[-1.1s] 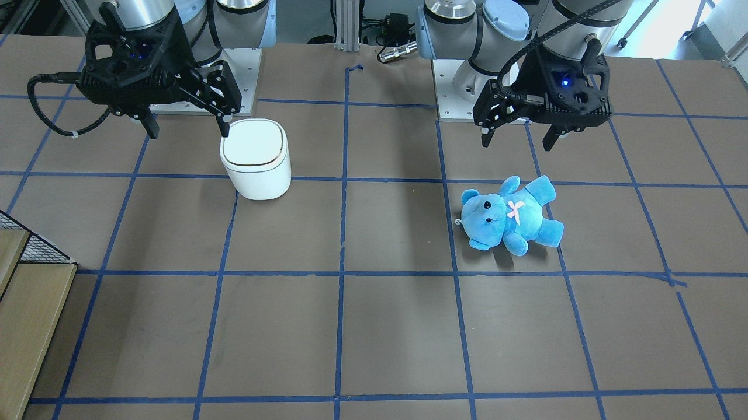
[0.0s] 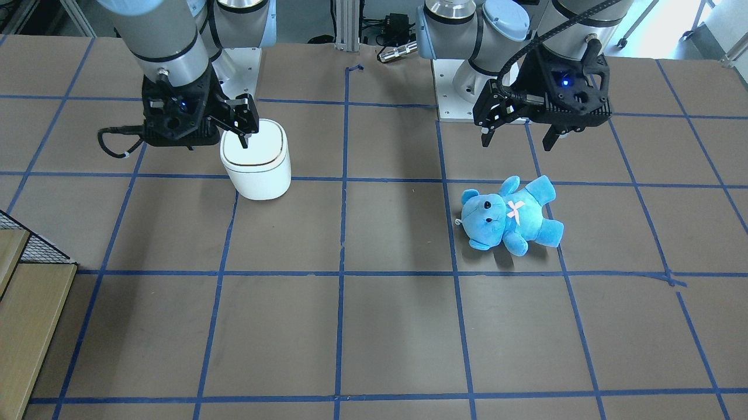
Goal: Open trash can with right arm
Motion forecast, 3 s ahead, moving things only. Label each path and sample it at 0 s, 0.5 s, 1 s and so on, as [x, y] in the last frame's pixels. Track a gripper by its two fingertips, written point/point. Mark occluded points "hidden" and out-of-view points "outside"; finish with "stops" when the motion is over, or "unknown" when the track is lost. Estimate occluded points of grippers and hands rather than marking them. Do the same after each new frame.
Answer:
robot's right gripper: [244, 143]/[193, 144] [250, 143]/[243, 143] [238, 140]/[238, 140] [237, 142]/[237, 142] [243, 130]/[203, 129] [229, 122]/[168, 119] [230, 123]/[166, 122]

